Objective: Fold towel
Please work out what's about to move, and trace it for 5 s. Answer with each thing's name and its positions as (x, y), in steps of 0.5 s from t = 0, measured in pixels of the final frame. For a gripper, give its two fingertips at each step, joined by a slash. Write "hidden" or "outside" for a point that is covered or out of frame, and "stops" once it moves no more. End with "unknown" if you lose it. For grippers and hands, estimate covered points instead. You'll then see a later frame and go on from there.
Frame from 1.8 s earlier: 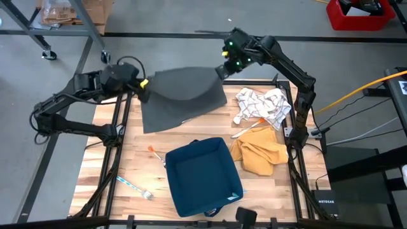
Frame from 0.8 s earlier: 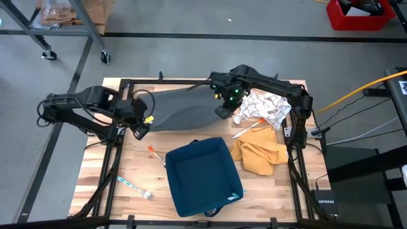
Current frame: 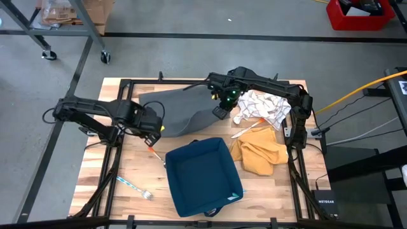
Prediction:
grey towel: (182, 111) (183, 111) (184, 109) (184, 108) (184, 108) (184, 108) (184, 108) (184, 108) (180, 116) (175, 126) (175, 127)
orange-handled spoon: (160, 158) (160, 158) (160, 158) (160, 158) (160, 158) (160, 158) (160, 158) (160, 158) (160, 162) (160, 168) (161, 168)
robot's left gripper: (146, 131)/(146, 131) (142, 120)/(142, 120) (143, 109)/(143, 109) (145, 103)/(145, 103) (144, 102)/(145, 102) (144, 102)/(149, 102) (152, 106)/(155, 107) (151, 115)/(152, 116) (150, 143)/(150, 143) (152, 155)/(152, 155) (178, 127)/(178, 127)
robot's right gripper: (225, 111)/(225, 111) (223, 100)/(223, 100) (222, 89)/(222, 89) (220, 90)/(221, 90) (220, 88)/(223, 87) (220, 89)/(223, 86) (221, 97)/(225, 95) (219, 108)/(223, 106) (222, 115)/(225, 113) (222, 115)/(225, 112) (226, 117)/(229, 114)

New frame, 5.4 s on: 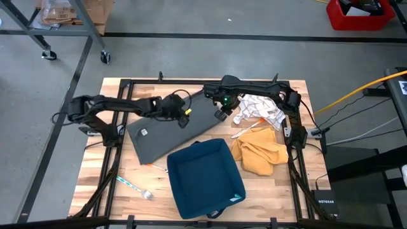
grey towel: (174, 127) (173, 123) (169, 121) (162, 122) (161, 122) (161, 122) (162, 124) (163, 127) stops
blue fabric basket: (205, 178) (205, 178) (205, 178) (205, 178) (205, 178) (205, 178) (210, 180) (217, 183) (222, 183) stops
orange-handled spoon: (161, 168) (161, 168) (161, 167) (161, 167) (161, 167) (161, 167) (163, 169) (166, 170) stops
robot's left gripper: (186, 113)/(186, 113) (191, 115)/(191, 115) (179, 108)/(179, 108) (167, 97)/(167, 97) (146, 120)/(146, 120) (146, 130)/(146, 130) (143, 143)/(143, 143) (168, 166)/(168, 166) (181, 152)/(181, 152) (183, 129)/(183, 129) (180, 116)/(180, 116)
robot's right gripper: (231, 112)/(234, 109) (227, 100)/(230, 97) (222, 93)/(225, 89) (218, 95)/(221, 91) (198, 100)/(202, 98) (197, 102)/(200, 101) (197, 103)/(201, 103) (196, 109)/(199, 108) (205, 117)/(208, 115) (215, 144)/(218, 140) (218, 156)/(221, 153)

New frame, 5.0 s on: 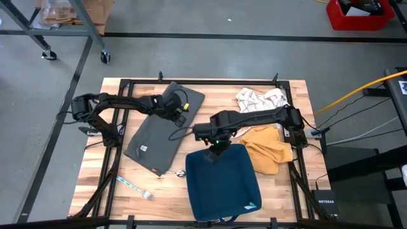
blue fabric basket: (223, 182) (221, 170) (213, 138) (211, 120) (210, 117) stops
orange-handled spoon: (169, 172) (169, 172) (169, 171) (179, 169) (194, 168) stops
robot's left gripper: (180, 116)/(180, 116) (170, 121)/(170, 121) (143, 136)/(143, 136) (152, 150)/(152, 150) (170, 160)/(170, 160) (162, 179)/(162, 179) (162, 172)/(160, 179) (165, 163)/(163, 171) (164, 158)/(162, 165) (162, 163)/(160, 170) (159, 171)/(157, 178)
robot's right gripper: (218, 156)/(221, 153) (215, 148)/(217, 145) (207, 113)/(211, 112) (202, 92)/(206, 92) (185, 112)/(189, 109) (186, 161)/(189, 156) (182, 170)/(185, 165) (181, 173)/(186, 164) stops

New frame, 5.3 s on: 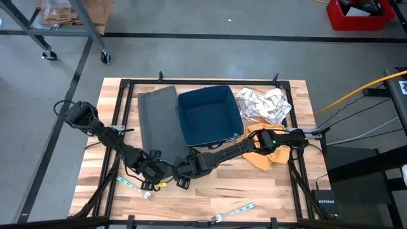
grey towel: (163, 132) (164, 139) (167, 160) (167, 162) (166, 151) (165, 141) (163, 137) (162, 134) (160, 132) (160, 135) (159, 136)
blue fabric basket: (210, 116) (210, 116) (210, 116) (210, 116) (210, 116) (210, 116) (207, 114) (205, 113) (203, 112) (201, 118) (201, 120)
orange-handled spoon: (195, 167) (195, 168) (200, 173) stops
robot's left gripper: (160, 170)/(158, 177) (157, 179)/(157, 179) (155, 199)/(155, 200) (153, 200)/(153, 201) (148, 170)/(148, 170) (151, 152)/(151, 152) (145, 138)/(145, 139) (150, 152)/(151, 153) (148, 149)/(148, 150) (148, 154)/(148, 155) (149, 155)/(149, 156)
robot's right gripper: (181, 173)/(185, 165) (184, 181)/(185, 180) (183, 204)/(184, 204) (174, 191)/(174, 191) (172, 166)/(172, 165) (174, 148)/(175, 147) (172, 145)/(177, 139) (170, 160)/(175, 153) (168, 161)/(172, 155) (170, 174)/(174, 167) (163, 174)/(166, 165)

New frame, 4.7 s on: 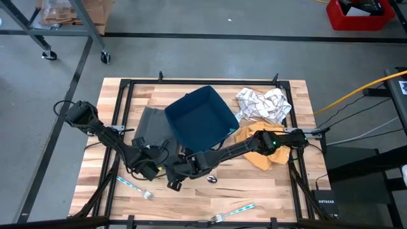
grey towel: (160, 136) (159, 136) (159, 136) (159, 136) (160, 140) (161, 152) (165, 170) stops
blue fabric basket: (201, 120) (201, 120) (202, 117) (204, 111) (204, 112) (203, 117) (206, 127) stops
robot's left gripper: (149, 155)/(149, 155) (149, 155)/(149, 156) (149, 155)/(149, 156) (149, 155)/(149, 156) (150, 158)/(150, 158) (155, 173)/(155, 173) (155, 172)/(155, 172) (152, 162)/(153, 169) (147, 175)/(148, 181) (146, 199)/(145, 204) (144, 198)/(142, 208)
robot's right gripper: (170, 171)/(173, 163) (161, 182)/(164, 174) (174, 179)/(177, 171) (169, 165)/(174, 159) (167, 171)/(171, 165) (179, 188)/(182, 182) (187, 208)/(190, 200) (187, 207)/(190, 200) (186, 207)/(189, 199) stops

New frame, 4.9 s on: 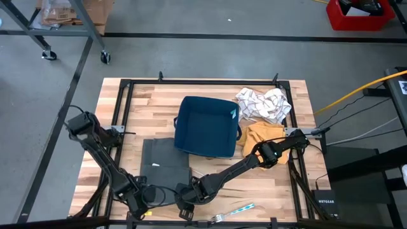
grey towel: (165, 170) (165, 170) (165, 171) (165, 171) (166, 181) (166, 192) (166, 181) (167, 169) (168, 156) (169, 145) (169, 140)
blue fabric basket: (206, 127) (206, 127) (206, 127) (207, 128) (209, 133) (206, 141) (206, 140) (208, 134) (211, 125) (214, 119) (218, 118)
blue-handled fork: hidden hidden hidden hidden hidden (132, 191) (132, 187) (132, 183) stops
robot's left gripper: (143, 199)/(142, 208) (144, 198)/(143, 206) (144, 196)/(144, 199) (144, 199)/(144, 199) (142, 210)/(142, 210) (139, 221)/(139, 221) (141, 184)/(141, 184) (146, 165)/(146, 165) (148, 152)/(148, 152) (149, 140)/(150, 144) (149, 141)/(151, 145)
robot's right gripper: (184, 207)/(186, 199) (184, 207)/(186, 199) (184, 207)/(186, 199) (185, 204)/(185, 204) (185, 214)/(185, 213) (186, 219)/(186, 219) (182, 186)/(183, 185) (184, 168)/(185, 167) (185, 153)/(186, 153) (183, 147)/(187, 144) (183, 145)/(187, 141)

